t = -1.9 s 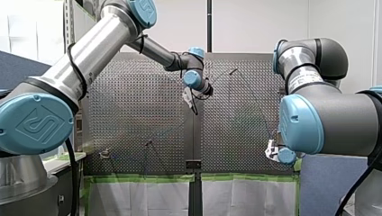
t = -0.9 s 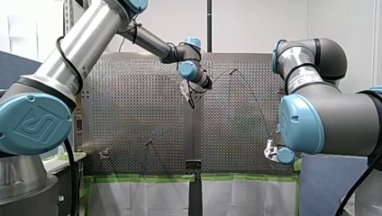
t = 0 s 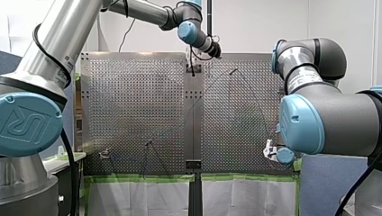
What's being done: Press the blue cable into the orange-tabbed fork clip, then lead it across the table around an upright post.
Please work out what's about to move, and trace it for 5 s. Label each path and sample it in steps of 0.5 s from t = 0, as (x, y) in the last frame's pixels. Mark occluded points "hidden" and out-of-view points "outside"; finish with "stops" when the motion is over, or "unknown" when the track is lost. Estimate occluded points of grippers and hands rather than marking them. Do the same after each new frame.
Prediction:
robot's left gripper: (219, 52) (222, 57) (224, 57) (221, 58) (215, 60) (212, 60) (212, 60) (210, 60) (208, 50) (205, 40) (200, 29)

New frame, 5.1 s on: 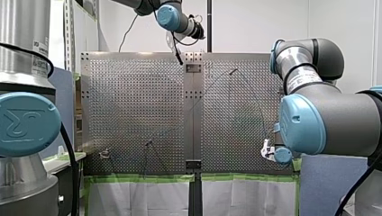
robot's left gripper: (201, 32) (202, 47) (202, 57) (201, 67) (199, 76) (196, 85) (190, 94) (181, 115) (180, 128) (180, 135) (180, 135)

